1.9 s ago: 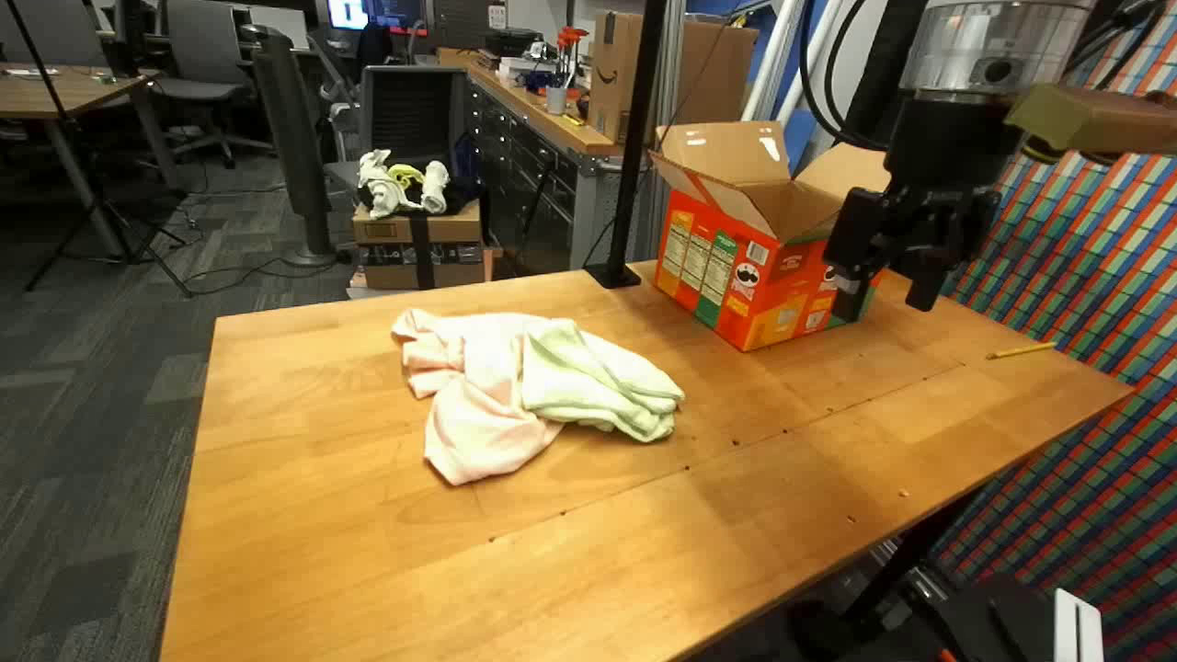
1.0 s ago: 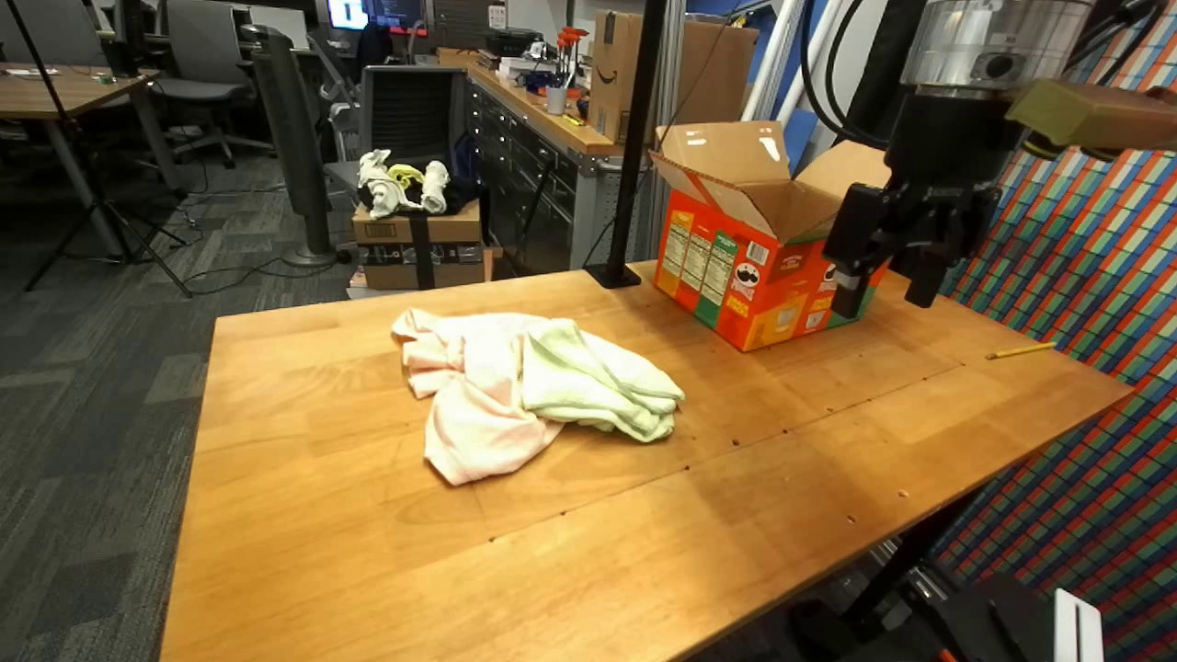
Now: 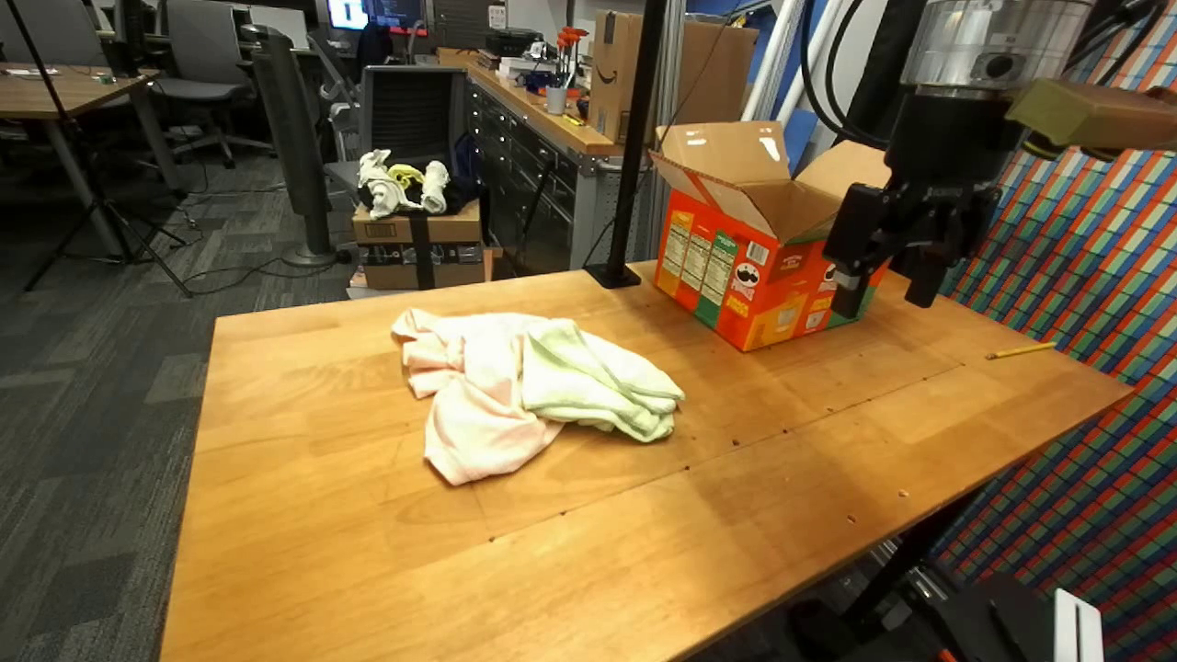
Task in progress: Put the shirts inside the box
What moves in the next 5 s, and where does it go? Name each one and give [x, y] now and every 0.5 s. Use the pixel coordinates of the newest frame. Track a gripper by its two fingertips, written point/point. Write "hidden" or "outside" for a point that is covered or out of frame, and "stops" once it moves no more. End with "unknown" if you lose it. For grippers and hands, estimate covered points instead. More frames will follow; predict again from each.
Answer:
gripper: [916, 302]/[847, 313] [916, 302]/[847, 313] [913, 310]/[845, 323] [794, 354]/[729, 381] [649, 369]/[580, 401] [588, 328]/[519, 353] [510, 348]/[448, 395] [496, 346]/[453, 399] [527, 356]/[497, 404] [524, 376]/[513, 395] [514, 372]/[509, 378]

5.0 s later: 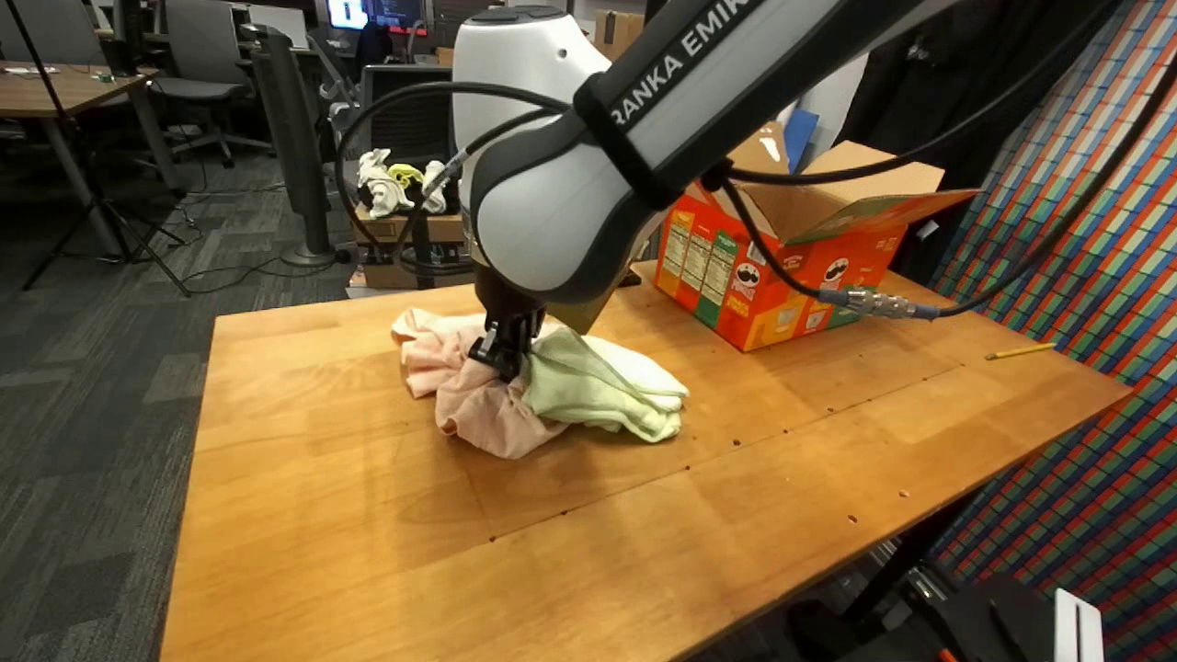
pink shirt: [480, 379] [475, 339] [486, 285] [525, 229] [515, 156] [565, 127] [616, 97] [672, 71] [739, 52] [779, 76] [763, 142]
gripper: [514, 372]/[509, 378] [498, 293]/[492, 299] [515, 200]/[508, 204] [533, 138]/[526, 143] [531, 53]/[523, 56] outside outside outside outside outside [808, 91]/[799, 93]

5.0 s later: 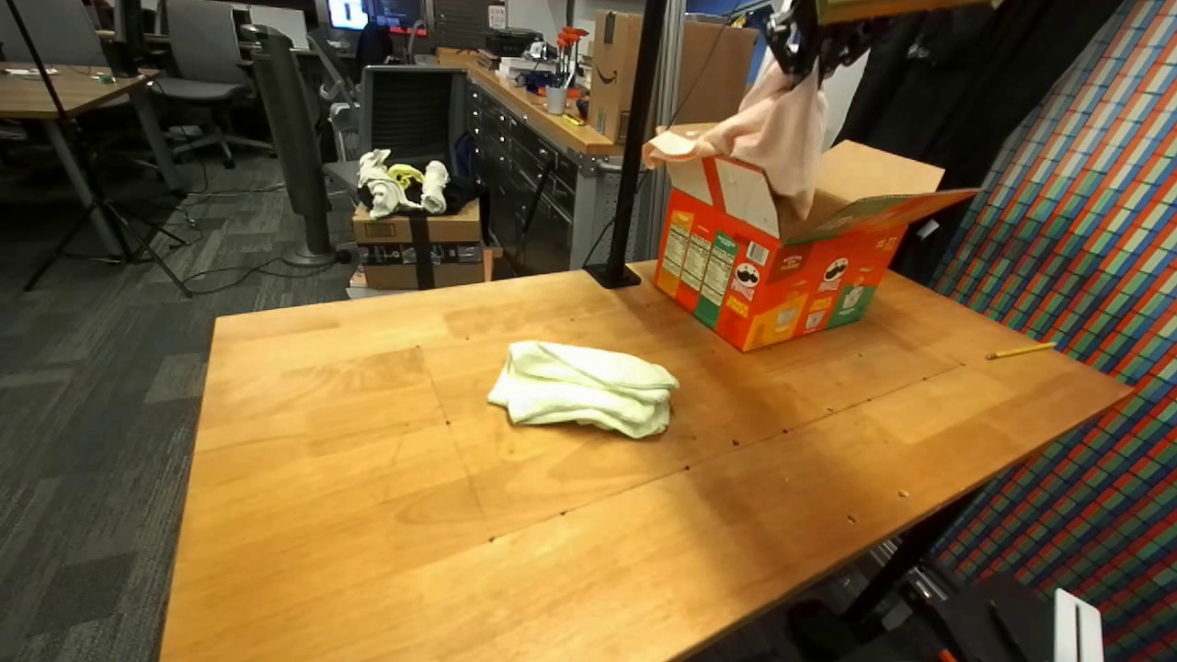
pink shirt: [763, 142] [743, 195] [741, 200] [741, 200] [739, 202] [736, 204] [728, 219] hidden hidden hidden hidden
gripper: [808, 91]/[799, 93] [777, 195]/[769, 196] [776, 197]/[768, 198] [777, 198]/[767, 200] [784, 187]/[737, 198] [778, 162]/[713, 181] [707, 157]/[642, 182] [672, 199]/[608, 232] [689, 249]/[627, 288] [683, 276]/[621, 321] [634, 303]/[569, 347]

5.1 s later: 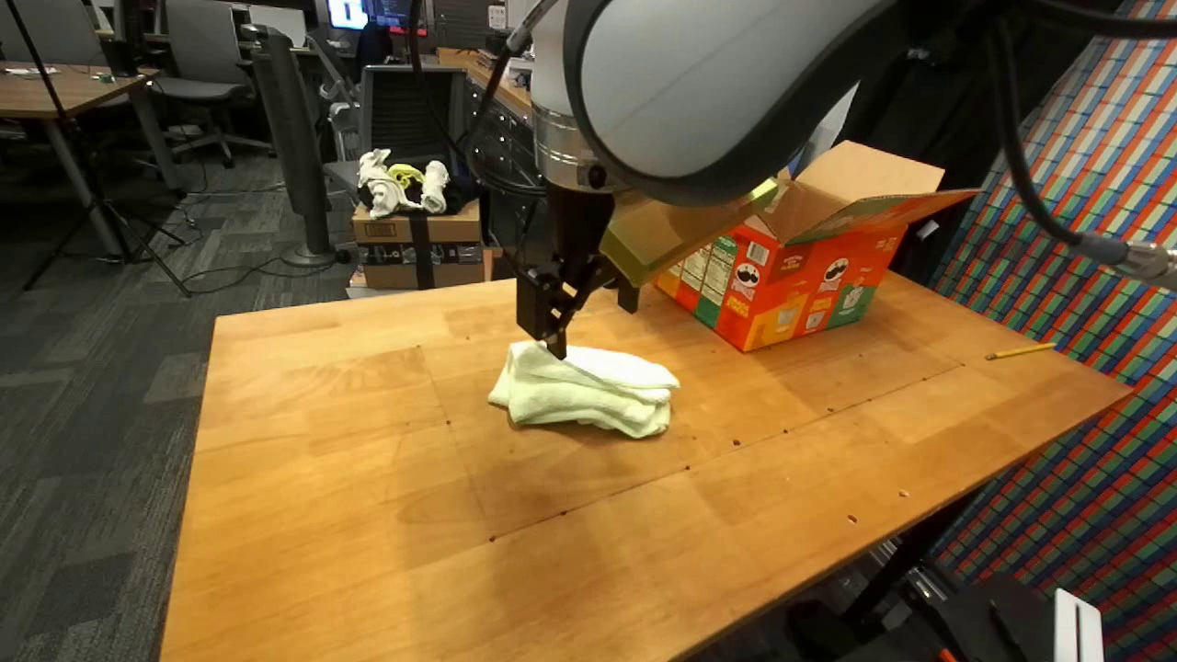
light green shirt: [585, 388] [585, 388] [584, 390] [583, 391] [583, 386] [581, 343] [573, 237] [609, 162] [653, 104] [700, 80] [743, 66]
gripper: [623, 306]/[559, 350] [602, 322]/[548, 369] [606, 367]/[565, 421] [607, 400]/[587, 433] [605, 402]/[603, 406] [609, 334]/[607, 338] [602, 220]/[599, 224] [632, 150]/[628, 153] [687, 81]/[683, 84] [738, 46]/[734, 49] [780, 35]/[775, 38]

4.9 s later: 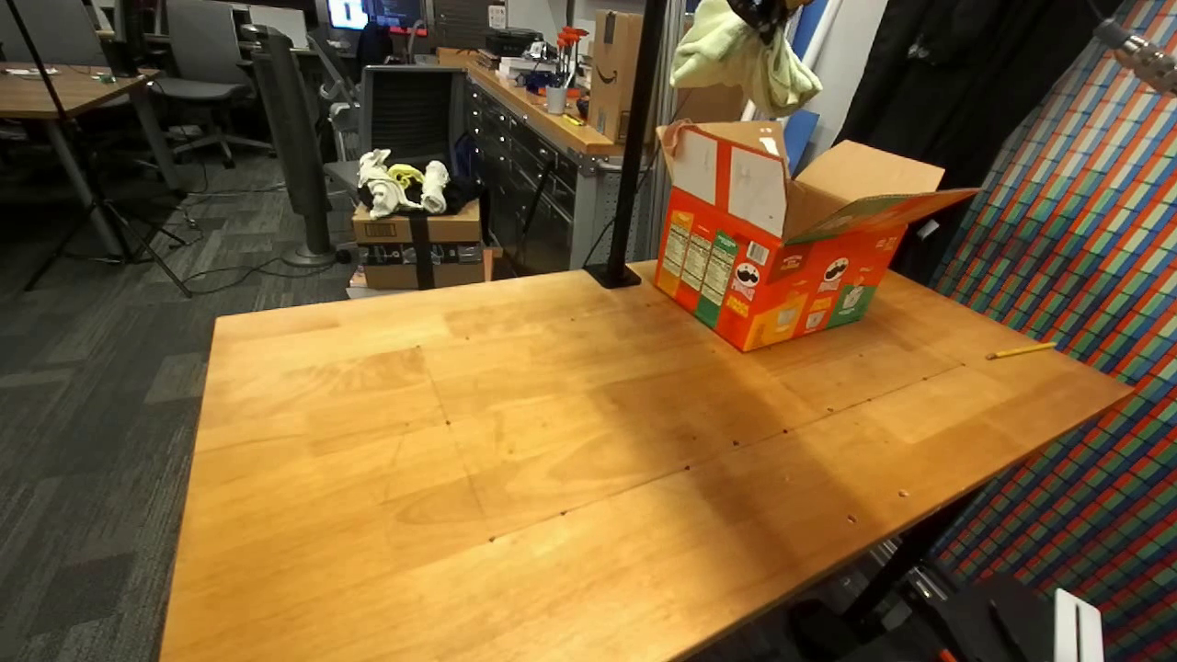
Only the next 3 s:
light green shirt: [741, 59] [752, 109] [762, 159] [772, 206] hidden hidden hidden
gripper: [774, 33]/[769, 36] [814, 75]/[809, 77] [824, 140]/[819, 142] [800, 193]/[785, 199] [801, 193]/[772, 207] stops

